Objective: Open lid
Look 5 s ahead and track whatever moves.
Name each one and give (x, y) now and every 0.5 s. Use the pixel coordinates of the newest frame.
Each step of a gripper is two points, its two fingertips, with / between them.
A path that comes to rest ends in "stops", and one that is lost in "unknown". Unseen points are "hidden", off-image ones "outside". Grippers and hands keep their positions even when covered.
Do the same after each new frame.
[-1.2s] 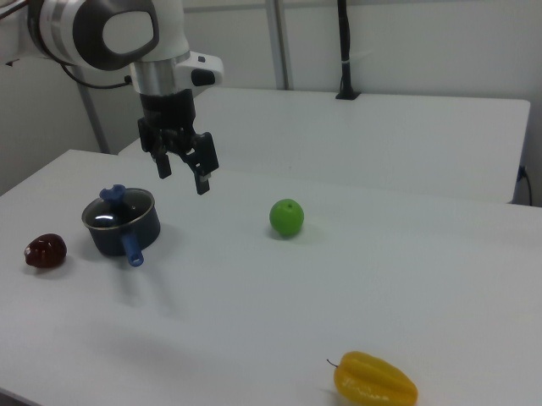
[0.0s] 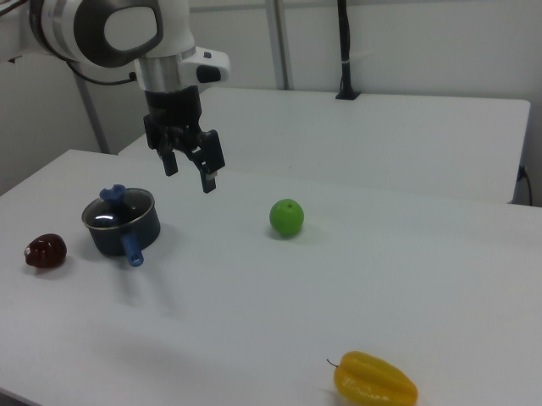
glass lid with blue knob: (119, 207) (119, 207) (119, 207) (119, 207) (119, 207) (119, 206) (119, 203) (119, 199) (117, 183) (142, 189) (177, 203)
gripper: (210, 189)/(175, 174) (178, 177)/(149, 163) (144, 171)/(124, 157) (123, 184)/(108, 168) (120, 202)/(106, 187) (118, 202)/(109, 187) (118, 199)/(112, 188) (119, 195)/(113, 184) (117, 167)/(110, 155) (141, 173)/(132, 162) (182, 191)/(171, 179)

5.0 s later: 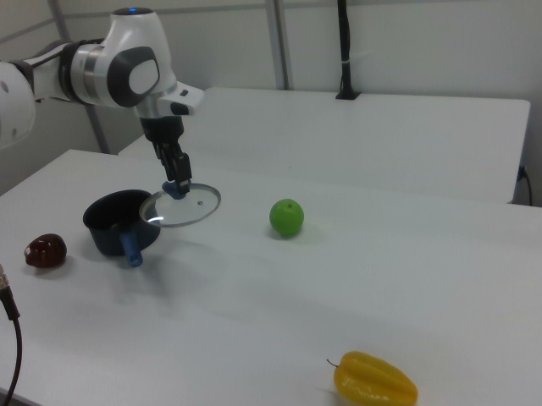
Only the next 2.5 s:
glass lid with blue knob: (180, 205) (192, 225) (204, 245) (212, 257) stops
gripper: (184, 192)/(174, 180) (208, 216)/(197, 204) (215, 241)/(204, 228) (216, 247)/(205, 233) (208, 221)/(191, 202) (209, 191)/(183, 175)

